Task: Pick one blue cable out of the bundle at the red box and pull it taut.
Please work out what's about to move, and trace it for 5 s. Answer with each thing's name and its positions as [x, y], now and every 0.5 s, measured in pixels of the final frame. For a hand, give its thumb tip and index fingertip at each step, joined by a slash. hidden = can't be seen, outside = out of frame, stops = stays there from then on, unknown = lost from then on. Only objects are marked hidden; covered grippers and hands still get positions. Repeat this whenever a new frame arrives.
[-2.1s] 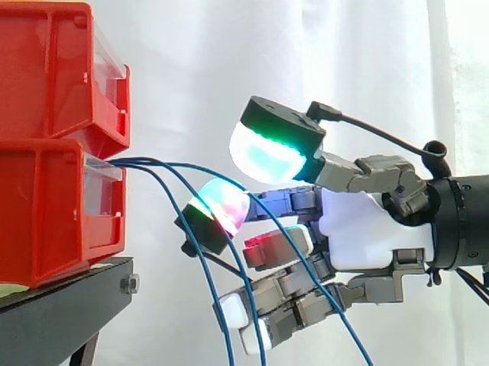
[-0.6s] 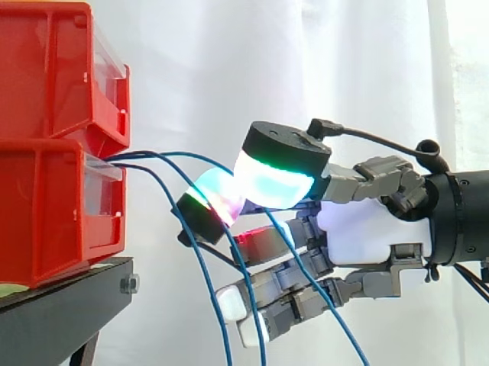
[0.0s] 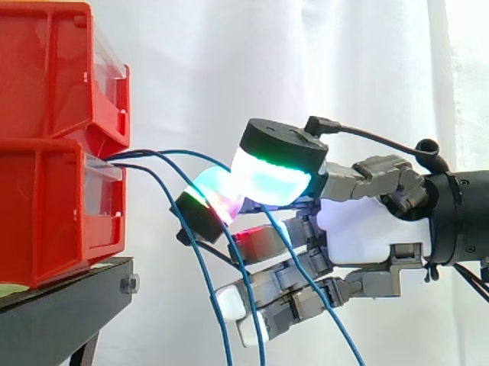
blue cable: [263, 207] [264, 207] [268, 210] [267, 207] [269, 205] [277, 204] [280, 200] [279, 198] [278, 197] [277, 196] [286, 194]
robot hand with glowing fingertips: [248, 188]/[223, 178] [247, 185]/[222, 178] [244, 182]/[222, 178] [243, 178]/[222, 177] [242, 170]/[222, 176] [241, 148]/[224, 176] [237, 152]/[228, 173] [235, 156]/[229, 172] [235, 155]/[229, 170] [235, 155]/[228, 169] [238, 150]/[231, 167]

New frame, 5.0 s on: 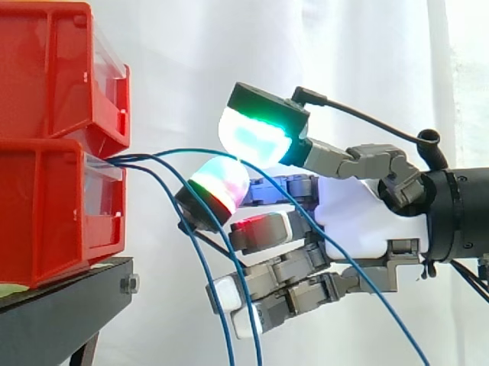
blue cable: [286, 194] [287, 193] [285, 193] [284, 194] [279, 195] [277, 198] [303, 196] [322, 192] [309, 231] [301, 252] [310, 230]
robot hand with glowing fingertips: [238, 150]/[231, 167] [237, 149]/[231, 166] [237, 141]/[230, 166] [238, 145]/[229, 166] [238, 152]/[230, 167] [239, 157]/[232, 171] [272, 163]/[265, 179] [297, 167]/[290, 183] [322, 223]/[313, 238] [356, 272]/[344, 287] [400, 292]/[385, 308]

